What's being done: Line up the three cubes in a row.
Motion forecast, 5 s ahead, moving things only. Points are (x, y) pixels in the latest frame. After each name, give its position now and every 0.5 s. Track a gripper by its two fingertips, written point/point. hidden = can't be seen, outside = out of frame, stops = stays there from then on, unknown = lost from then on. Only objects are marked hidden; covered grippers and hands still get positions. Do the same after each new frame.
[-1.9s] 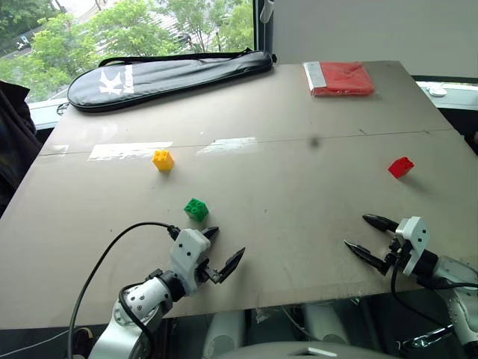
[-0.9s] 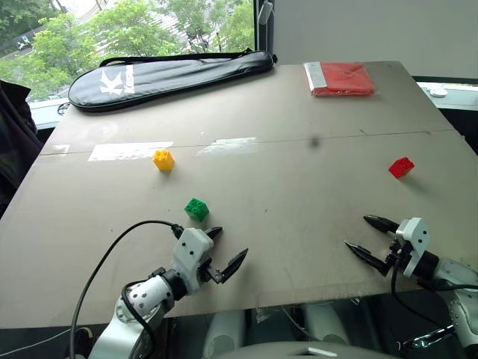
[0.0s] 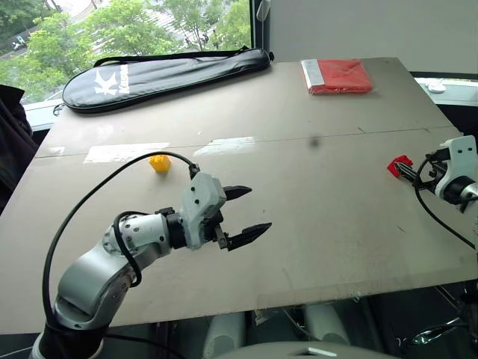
red cube block: (400, 166) (400, 166) (375, 174) (332, 195) (332, 196) (332, 195) (334, 192) (335, 189) stops
left gripper: (252, 189)/(272, 223) (260, 189)/(279, 226) (257, 189)/(274, 226) (252, 188)/(266, 223) (252, 191)/(266, 226) (252, 198)/(267, 234) (259, 199)/(272, 237) (264, 199)/(276, 239) (266, 199)/(279, 239) (236, 209)/(253, 243) (176, 197)/(207, 212)
right gripper: (394, 162)/(426, 155) (383, 171)/(400, 162) (364, 178)/(381, 170) (321, 195)/(338, 191) (314, 197)/(345, 189) (318, 208)/(349, 194) (327, 205)/(355, 191) (335, 202)/(361, 188) (336, 195)/(364, 183) (328, 209)/(351, 196) (300, 238)/(317, 208)

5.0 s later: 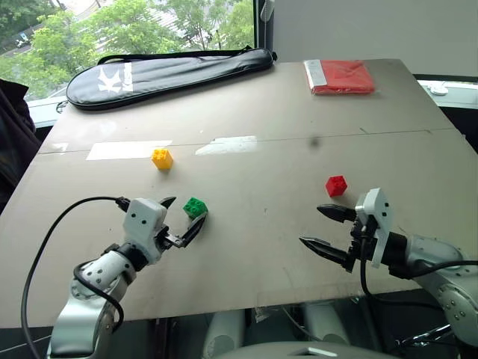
green cube block: (194, 209) (221, 202) (247, 196) (282, 192) (302, 191) (300, 194) (299, 193) (304, 194) stops
left gripper: (176, 197)/(207, 212) (211, 194)/(233, 208) (246, 191)/(259, 203) (282, 187)/(291, 201) (302, 187)/(310, 202) (303, 183)/(308, 209) (285, 177)/(296, 200) (292, 180)/(303, 204) (295, 181)/(306, 206) (291, 182)/(303, 207) (287, 183)/(300, 208)
right gripper: (300, 238)/(317, 208) (309, 241)/(325, 207) (318, 243)/(333, 206) (338, 240)/(358, 207) (350, 235)/(372, 205) (347, 232)/(369, 202) (338, 225)/(359, 194) (339, 227)/(360, 195) stops

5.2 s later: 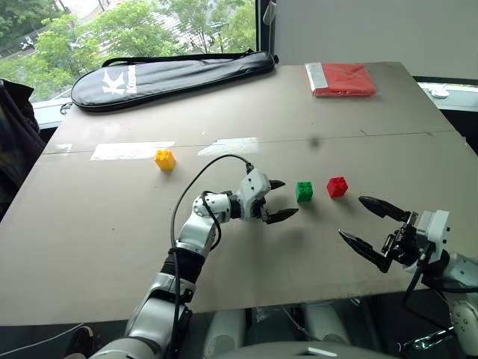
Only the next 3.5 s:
yellow cube block: (165, 159) (166, 159) (169, 157) (172, 159) (224, 177) (265, 191) (273, 194) (274, 194)
left gripper: (285, 183)/(299, 209) (184, 160)/(214, 169) (153, 159)/(182, 164) (164, 154)/(183, 155) (221, 172)/(236, 181) (265, 184)/(274, 200) (278, 185)/(283, 207) (283, 184)/(286, 211)
right gripper: (338, 230)/(358, 198) (312, 216)/(328, 179) (291, 210)/(306, 171) (295, 205)/(313, 173) (319, 222)/(336, 189) (331, 237)/(347, 203) (333, 242)/(349, 206) (334, 242)/(350, 206)

